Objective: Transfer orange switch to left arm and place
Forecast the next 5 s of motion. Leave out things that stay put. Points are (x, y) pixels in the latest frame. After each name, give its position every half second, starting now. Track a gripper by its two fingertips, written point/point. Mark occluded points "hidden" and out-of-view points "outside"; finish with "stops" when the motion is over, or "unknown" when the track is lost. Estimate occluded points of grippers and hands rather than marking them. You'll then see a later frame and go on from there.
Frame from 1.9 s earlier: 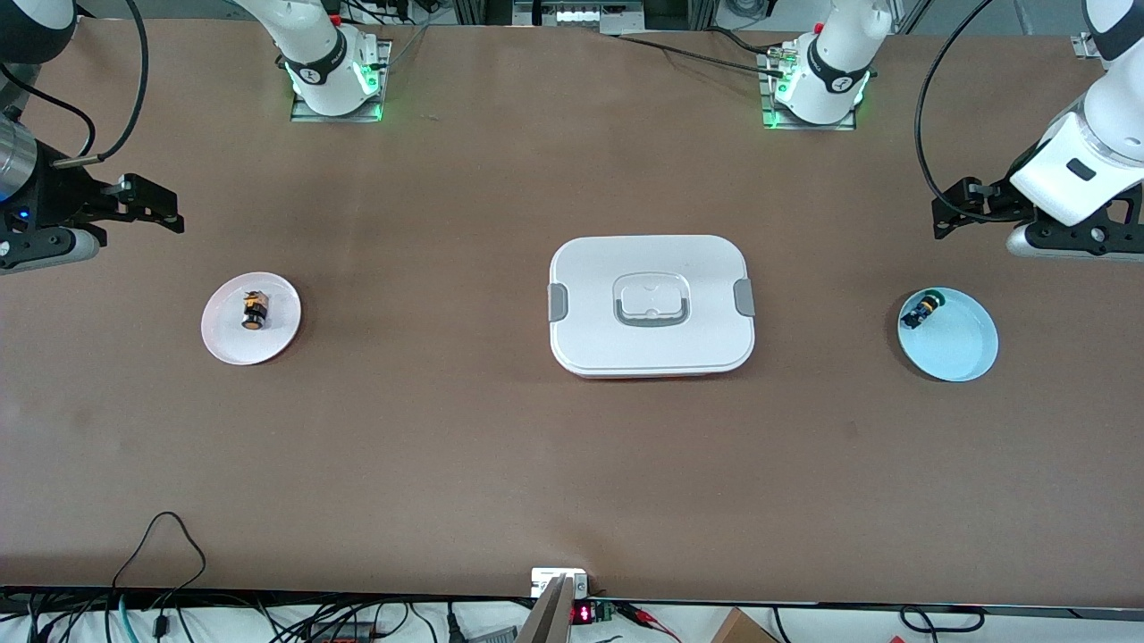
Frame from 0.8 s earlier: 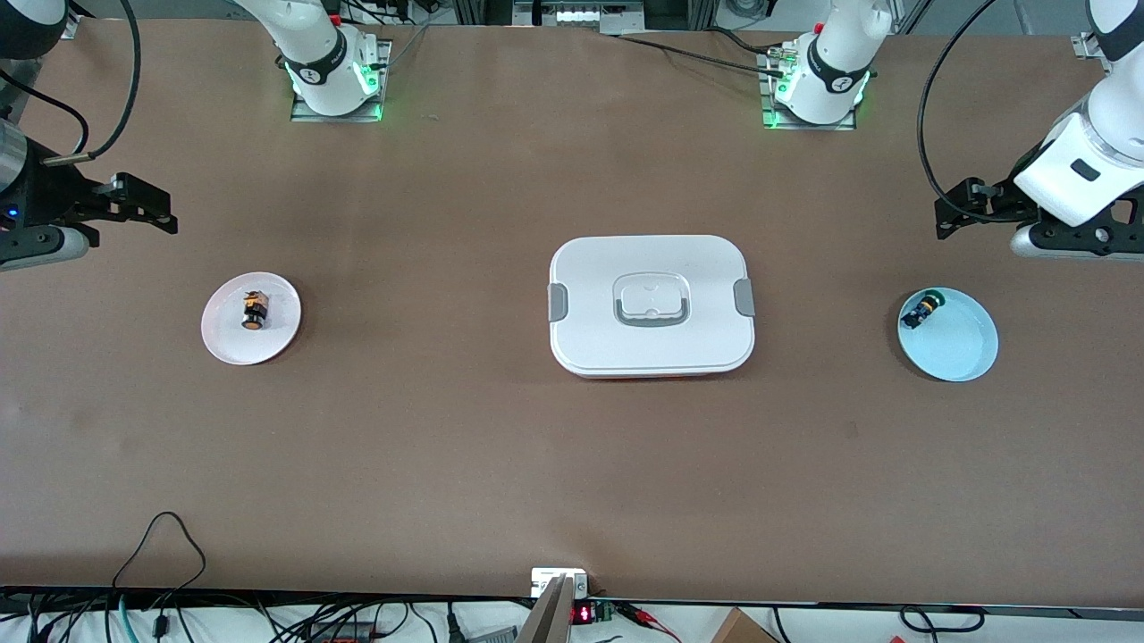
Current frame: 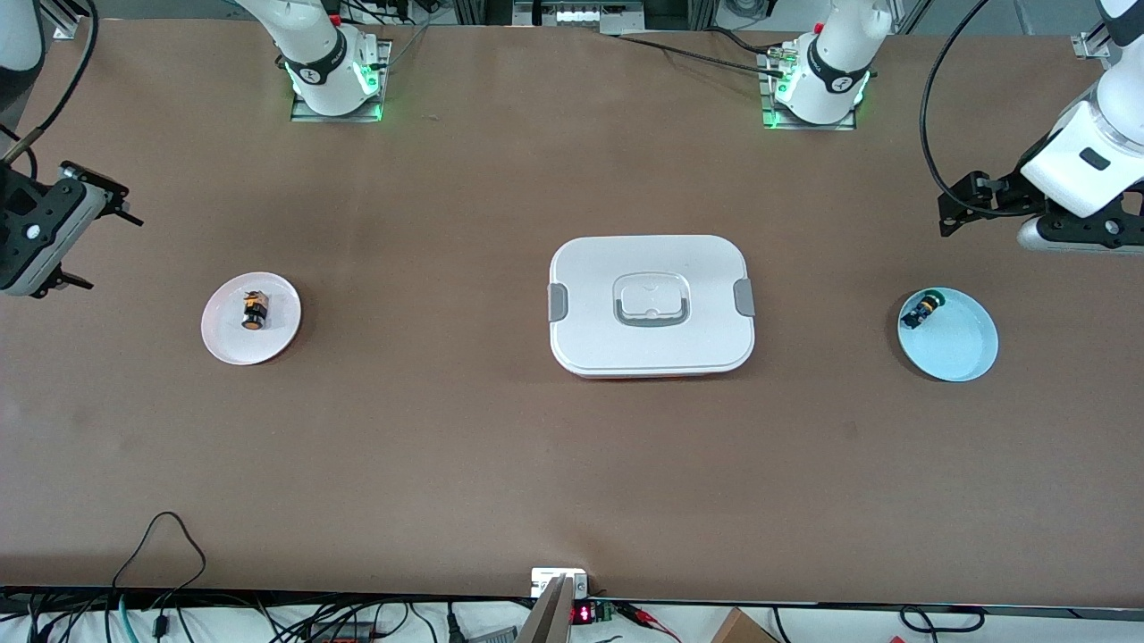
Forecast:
robot's right gripper: (91, 283)/(136, 226) (96, 294)/(122, 230) (165, 328)/(178, 271) (209, 326)/(223, 276) (232, 320)/(245, 276) (236, 325)/(247, 283) (240, 330)/(251, 288) (244, 333)/(255, 292) (247, 335)/(258, 294) stops

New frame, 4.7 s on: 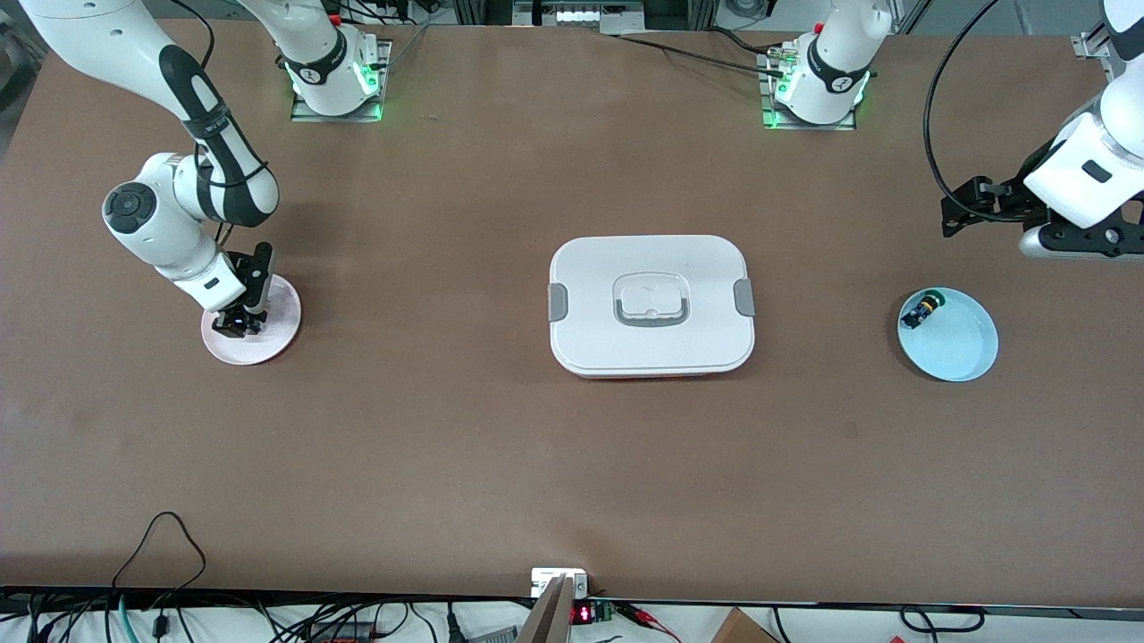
orange and black switch: (254, 311) (271, 310) (295, 307) (391, 290) (521, 255) (630, 212) (681, 190) (681, 197) stops
robot's left gripper: (947, 230)/(1021, 232) (947, 230)/(1021, 232) (948, 230)/(1022, 232) (950, 230)/(1024, 232) (945, 229)/(1018, 232) (855, 200)/(907, 211) (806, 165)/(826, 189) (732, 197)/(725, 228) (677, 188)/(669, 211) (671, 194)/(667, 207) (670, 196)/(667, 206)
robot's right gripper: (252, 332)/(260, 302) (255, 332)/(262, 302) (298, 327)/(299, 293) (391, 316)/(389, 276) (532, 276)/(528, 231) (651, 242)/(652, 191) (685, 226)/(688, 172) stops

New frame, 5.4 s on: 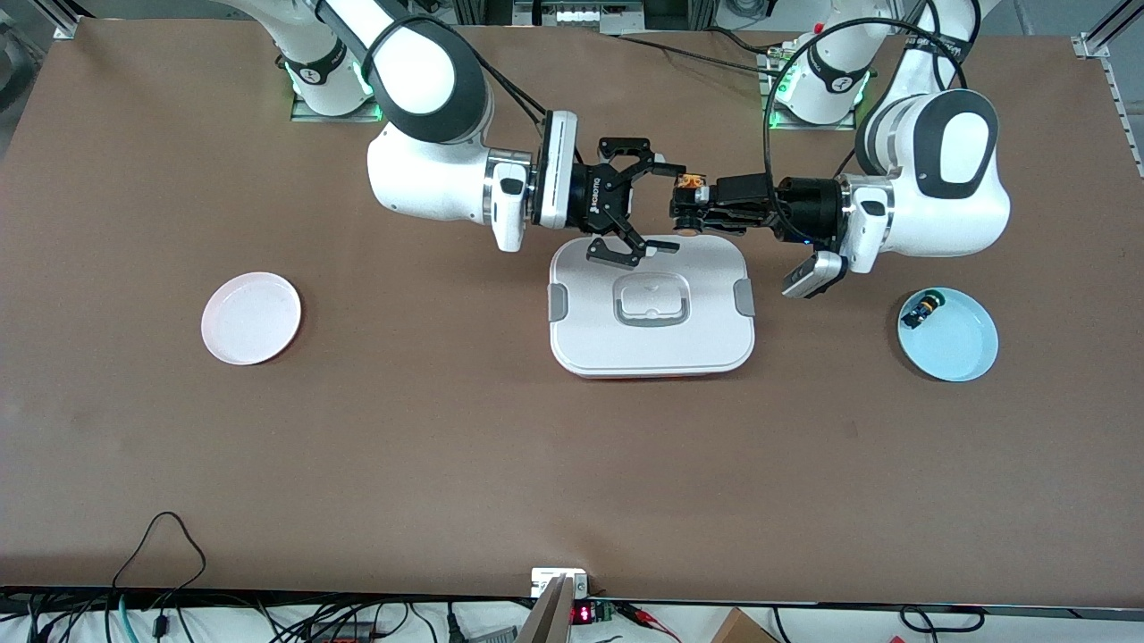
orange and black switch: (690, 197) (717, 212) (779, 249) (854, 291) (909, 317) (963, 342) stops
robot's left gripper: (676, 198)/(673, 208) (692, 205)/(688, 216) (764, 244)/(772, 255) (851, 274)/(866, 286) (937, 308)/(948, 325) (976, 337)/(980, 354) (964, 339)/(966, 356) (959, 333)/(962, 363) (987, 305)/(994, 355) (1017, 261)/(1046, 312) (990, 248)/(1052, 278)
robot's right gripper: (678, 245)/(683, 175) (592, 280)/(590, 204) (436, 285)/(422, 214) (316, 293)/(304, 225) (189, 309)/(197, 240) (104, 282)/(141, 216) (98, 251)/(166, 212) (151, 255)/(217, 239) (148, 250)/(213, 235) (135, 255)/(203, 241) (133, 257)/(201, 243)

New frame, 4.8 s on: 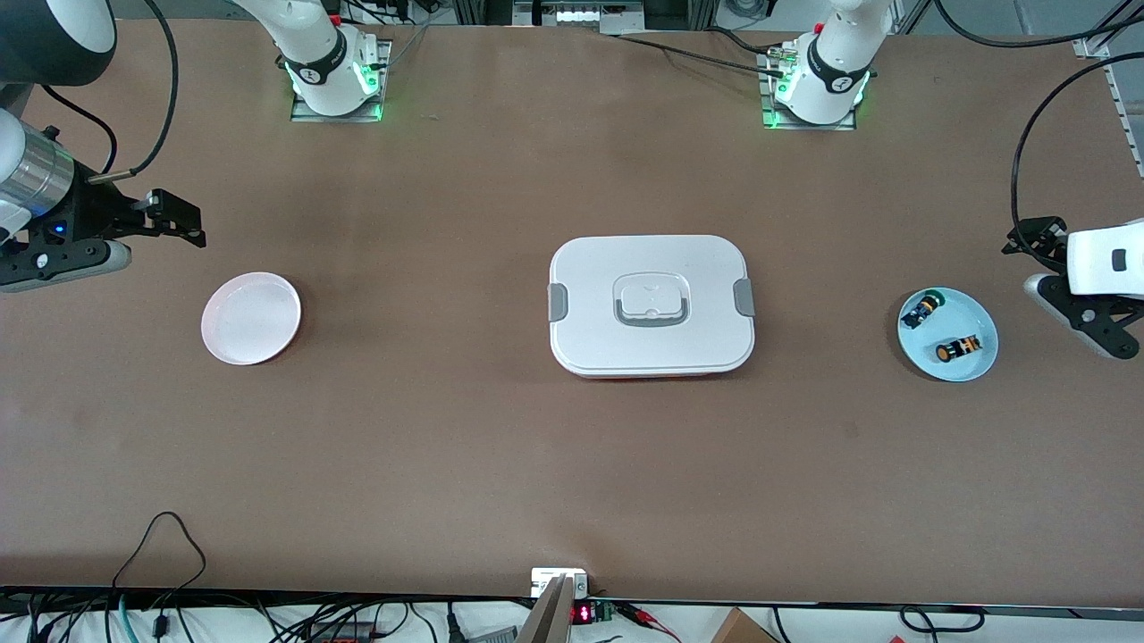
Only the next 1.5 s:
robot's left gripper: (1008, 248)/(1059, 290) (974, 267)/(1045, 275) (962, 254)/(1034, 260) (956, 251)/(1027, 257)

